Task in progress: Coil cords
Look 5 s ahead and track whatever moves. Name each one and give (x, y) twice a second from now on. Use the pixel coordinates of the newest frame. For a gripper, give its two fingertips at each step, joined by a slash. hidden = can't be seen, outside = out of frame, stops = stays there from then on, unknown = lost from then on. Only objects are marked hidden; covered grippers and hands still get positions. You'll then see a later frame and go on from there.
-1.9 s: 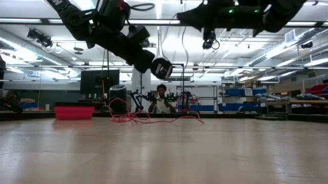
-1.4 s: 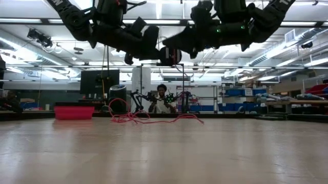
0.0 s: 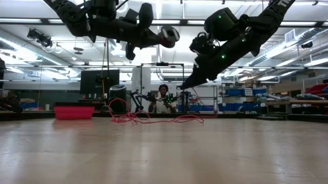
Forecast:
black spool with white tape strips: (169, 37) (170, 40) (171, 43) (172, 48) (172, 38) (170, 36) (169, 38) (169, 36) (166, 48) (163, 58) (159, 67)
robot's left gripper: (163, 41)/(163, 41) (163, 42)/(163, 42) (164, 47)/(164, 47) (165, 52)/(165, 52) (166, 36)/(166, 36) (165, 41)/(165, 41) (163, 43)/(163, 43) (163, 40)/(163, 39) (160, 50)/(160, 50) (157, 62)/(157, 62) (153, 67)/(153, 67)
robot's right gripper: (182, 88)/(182, 88) (186, 93)/(186, 93) (213, 99)/(214, 99) (199, 91)/(200, 91) (189, 85)/(190, 85) (174, 78)/(174, 79) (176, 82)/(176, 84) (171, 78)/(172, 79) (184, 81)/(184, 81) (184, 65)/(184, 65) (175, 43)/(175, 43)

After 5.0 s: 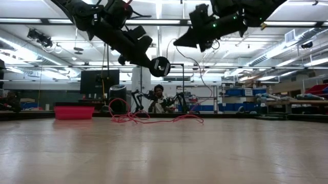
black spool with white tape strips: (159, 67) (168, 54) (168, 53) (169, 53) (169, 55) (169, 55) (169, 55) (169, 55) (168, 57) (169, 54) (170, 50)
red cord: (156, 104) (156, 108) (157, 109) stops
robot's left gripper: (153, 67)/(153, 67) (162, 56)/(162, 56) (166, 47)/(166, 47) (161, 56)/(161, 56) (163, 57)/(163, 57) (161, 60)/(161, 60) (162, 57)/(162, 57) (162, 57)/(162, 57) (161, 59)/(161, 59) (162, 57)/(162, 57) (163, 53)/(163, 53)
robot's right gripper: (175, 43)/(175, 43) (161, 53)/(161, 53) (173, 77)/(173, 77) (189, 86)/(189, 86) (205, 90)/(205, 92) (189, 86)/(189, 88) (181, 85)/(181, 86) (181, 83)/(181, 83) (180, 79)/(180, 79) stops

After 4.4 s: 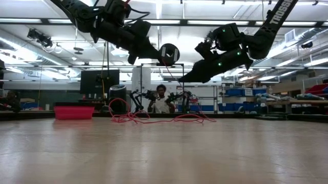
black spool with white tape strips: (169, 55) (170, 50) (171, 47) (171, 47) (168, 56) (165, 66) (167, 67) (169, 65) (172, 63) (175, 55) (173, 59)
robot's left gripper: (162, 57)/(162, 57) (163, 53)/(163, 53) (164, 51)/(164, 50) (165, 48)/(165, 48) (166, 51)/(166, 51) (160, 66)/(160, 66) (152, 75)/(152, 75) (153, 73)/(153, 73) (165, 65)/(165, 65) (169, 56)/(169, 56) (166, 62)/(166, 62)
robot's right gripper: (180, 80)/(181, 80) (179, 80)/(180, 79) (180, 80)/(180, 80) (179, 78)/(179, 78) (179, 79)/(179, 79) (182, 81)/(182, 81) (180, 71)/(180, 71) (170, 57)/(170, 57) (163, 51)/(163, 51) (170, 75)/(170, 75) (178, 87)/(179, 87)

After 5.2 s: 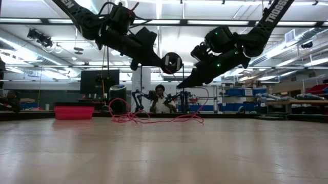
black spool with white tape strips: (171, 63) (171, 64) (173, 61) (166, 73) (162, 83) (164, 82) (169, 74) (171, 72) (173, 77) (176, 82) (174, 73)
red cord: (154, 111) (154, 112) (154, 112) (152, 111) (151, 111) (150, 113) stops
robot's left gripper: (165, 65)/(165, 65) (164, 66)/(164, 66) (167, 63)/(167, 63) (157, 79)/(157, 79) (155, 82)/(155, 82) (155, 84)/(155, 84) (163, 74)/(163, 74) (166, 70)/(166, 70) (164, 70)/(165, 69) (160, 66)/(162, 64) (165, 58)/(167, 57)
robot's right gripper: (179, 87)/(179, 87) (180, 88)/(180, 88) (184, 90)/(184, 90) (178, 80)/(178, 80) (171, 66)/(171, 66) (178, 70)/(178, 71) (176, 67)/(175, 68) (175, 68)/(175, 68) (177, 73)/(177, 73) (180, 79)/(180, 79) (177, 67)/(177, 67)

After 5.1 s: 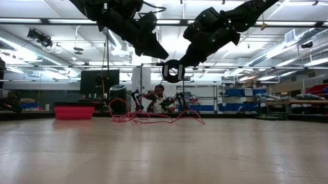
black spool with white tape strips: (173, 71) (171, 62) (172, 61) (171, 63) (169, 62) (167, 59) (165, 56) (163, 56) (164, 49) (165, 43) (165, 39)
robot's left gripper: (165, 58)/(168, 57) (165, 60)/(167, 58) (165, 60)/(165, 59) (163, 63)/(163, 63) (163, 62)/(163, 62) (165, 57)/(165, 57) (161, 55)/(161, 55) (157, 55)/(157, 55) (158, 51)/(158, 51) (158, 46)/(158, 46) (159, 40)/(159, 40)
robot's right gripper: (176, 67)/(176, 67) (173, 58)/(173, 58) (172, 55)/(172, 55) (174, 49)/(173, 51) (182, 63)/(182, 64) (181, 81)/(182, 82) (166, 89)/(166, 90) (161, 89)/(162, 90) (161, 88)/(161, 90) (157, 79)/(158, 81) (155, 77)/(156, 79)

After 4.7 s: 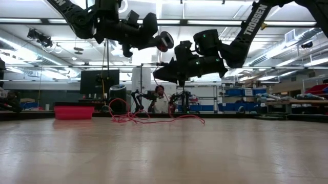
black spool with white tape strips: (165, 41) (165, 38) (166, 39) (166, 41) (165, 42) (165, 41) (166, 50) (168, 59) (156, 58) (155, 59) (148, 72)
robot's left gripper: (159, 44)/(159, 44) (159, 40)/(159, 40) (160, 40)/(160, 40) (161, 44)/(161, 44) (159, 44)/(159, 44) (159, 41)/(159, 41) (159, 47)/(159, 47) (161, 59)/(161, 59) (150, 57)/(150, 57) (150, 55)/(150, 55) (145, 69)/(145, 69)
robot's right gripper: (154, 75)/(155, 77) (156, 78)/(156, 80) (157, 82)/(158, 83) (168, 85)/(167, 87) (160, 87)/(159, 89) (157, 88)/(158, 89) (163, 92)/(163, 92) (174, 92)/(174, 92) (184, 93)/(184, 93) (193, 98)/(193, 98) (191, 89)/(191, 89)

